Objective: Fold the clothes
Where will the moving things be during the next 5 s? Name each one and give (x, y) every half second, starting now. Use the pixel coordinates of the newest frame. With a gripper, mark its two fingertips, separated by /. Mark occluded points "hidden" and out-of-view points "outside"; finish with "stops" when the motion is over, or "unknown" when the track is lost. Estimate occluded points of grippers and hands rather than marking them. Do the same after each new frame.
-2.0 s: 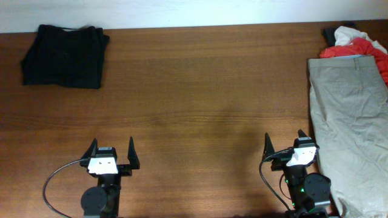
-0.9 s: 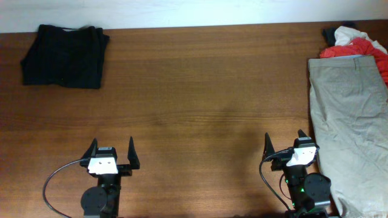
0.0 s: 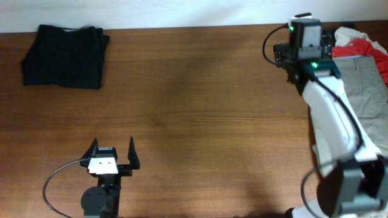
khaki shorts: (353, 137) (353, 137) (353, 137) (257, 121) (197, 113) (193, 114) (192, 114) (192, 114) (192, 114) (199, 114) (167, 113)
robot's left gripper: (94, 139)/(128, 137) (94, 139)/(128, 137) (94, 139)/(128, 137) (94, 139)/(128, 137) (94, 139)/(128, 137) (94, 139)/(128, 137) (94, 132)/(130, 133) (90, 80)/(121, 76) (98, 111)/(117, 102) (127, 114)/(127, 114) (82, 85)/(82, 85)
robot's right gripper: (287, 46)/(321, 41) (299, 73)/(322, 65) (317, 73)/(318, 73) (250, 41)/(250, 41) (141, 82)/(167, 71) (264, 55)/(290, 62) (284, 56)/(314, 63) stops

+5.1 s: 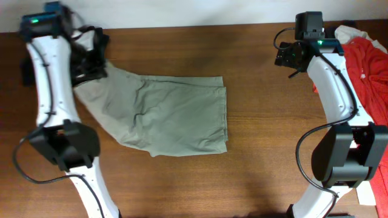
khaki shorts: (159, 112) (199, 117) (128, 108) (122, 107) (126, 104) (127, 102) (148, 112) (172, 120) (173, 119) (167, 112) (127, 79)
robot's left gripper: (103, 74)/(103, 74) (176, 72)/(176, 72) (52, 67)/(52, 67) (103, 73)/(103, 73) (140, 76)/(140, 76) (118, 92)/(124, 90) (164, 111)/(164, 111) (137, 90)/(166, 88) (113, 121)/(142, 113) (147, 118)/(147, 118) (88, 51)/(88, 51)

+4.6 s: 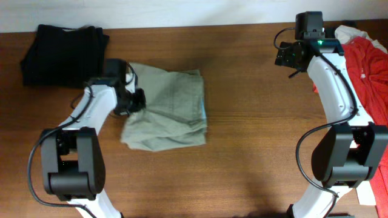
khaki shorts: (165, 108) (114, 68) (79, 47) (70, 50) (70, 53) stops
robot's left gripper: (139, 105)/(139, 105) (70, 37)/(70, 37) (44, 31)/(44, 31) (2, 40)/(34, 34) (101, 53)/(130, 53) (132, 65)/(161, 68) (132, 65)/(161, 68) (133, 65)/(161, 68) (133, 65)/(161, 68) (133, 65)/(161, 68) (131, 89)/(160, 92)
robot's right gripper: (285, 55)/(315, 63) (285, 55)/(315, 63) (285, 55)/(315, 63) (285, 55)/(315, 63) (285, 51)/(315, 59) (273, 109)/(310, 111) (264, 115)/(298, 115) (275, 134)/(305, 134) (270, 133)/(300, 129) stops

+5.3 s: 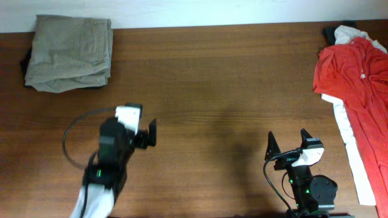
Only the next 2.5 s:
robot's left gripper: (123, 115)/(153, 119) (96, 136)/(129, 136) (85, 141)/(119, 137) stops

